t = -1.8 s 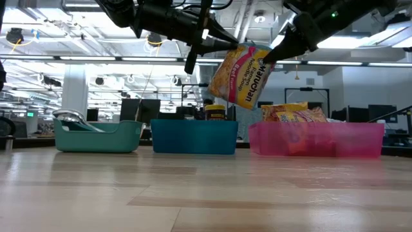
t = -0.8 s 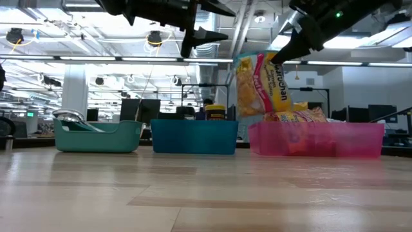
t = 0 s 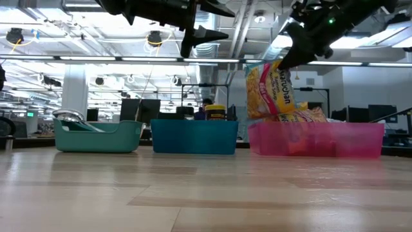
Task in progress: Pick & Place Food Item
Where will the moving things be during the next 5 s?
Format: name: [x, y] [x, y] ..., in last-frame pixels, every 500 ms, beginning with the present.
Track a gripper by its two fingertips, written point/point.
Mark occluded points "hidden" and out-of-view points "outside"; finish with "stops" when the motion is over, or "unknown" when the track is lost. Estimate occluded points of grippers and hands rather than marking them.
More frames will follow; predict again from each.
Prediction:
Maruchan ramen packet: [270, 90] [270, 88] [275, 91] [277, 100] [277, 101] [277, 102] [276, 104] [274, 106] [270, 110] [267, 113] [265, 122]
robot's left gripper: [228, 34]/[233, 15] [228, 38]/[233, 20] [228, 37]/[233, 20] [227, 39]/[232, 23] [225, 43]/[230, 28] [225, 43]/[230, 28] [225, 45]/[230, 29] stops
robot's right gripper: [280, 68]/[280, 68] [281, 67]/[281, 67] [285, 68]/[285, 68] [289, 75]/[289, 75] [288, 77]/[288, 77] [292, 79]/[292, 79] [292, 78]/[292, 78] [291, 81]/[291, 81] [274, 87]/[274, 87] [269, 88]/[269, 88] [262, 103]/[262, 103]

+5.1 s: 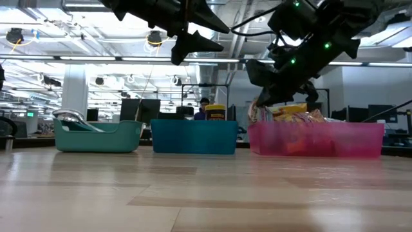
robot's left gripper: [223, 48]/[228, 32] [222, 48]/[228, 32] [220, 52]/[226, 37] [220, 53]/[224, 41] [217, 60]/[221, 52] [209, 52]/[209, 50] [195, 30]/[195, 30] [195, 24]/[195, 24] [196, 36]/[196, 36] [180, 42]/[180, 42] [157, 16]/[157, 16]
robot's right gripper: [259, 105]/[259, 105] [259, 104]/[261, 104] [262, 102]/[270, 104] [276, 81]/[284, 84] [283, 72]/[285, 73] [281, 72]/[281, 72] [268, 51]/[268, 51] [264, 48]/[264, 48] [264, 50]/[264, 50] [263, 43]/[263, 43] [267, 32]/[267, 32]

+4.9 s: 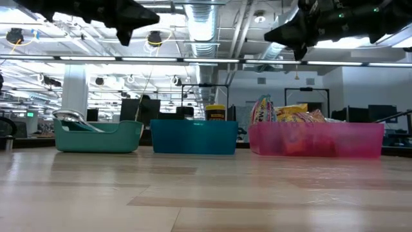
robot's left gripper: [161, 19]/[161, 19] [146, 6]/[146, 6] outside outside outside outside outside outside outside outside outside
robot's right gripper: [265, 38]/[265, 38] [281, 20]/[281, 20] [297, 14]/[297, 14] [301, 28]/[301, 28] outside outside outside outside outside outside outside

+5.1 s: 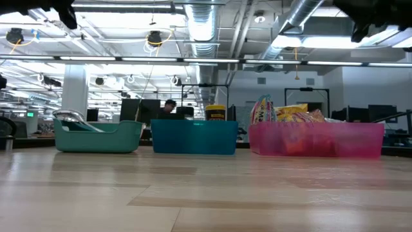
robot's left gripper: outside outside [105, 18]/[105, 18] [107, 33]/[107, 33] [112, 46]/[112, 46] stops
robot's right gripper: [335, 0]/[335, 0] [325, 20]/[325, 20] [321, 33]/[321, 33] [319, 47]/[319, 47] [318, 48]/[318, 48] [317, 59]/[317, 59] [317, 68]/[317, 68] stops

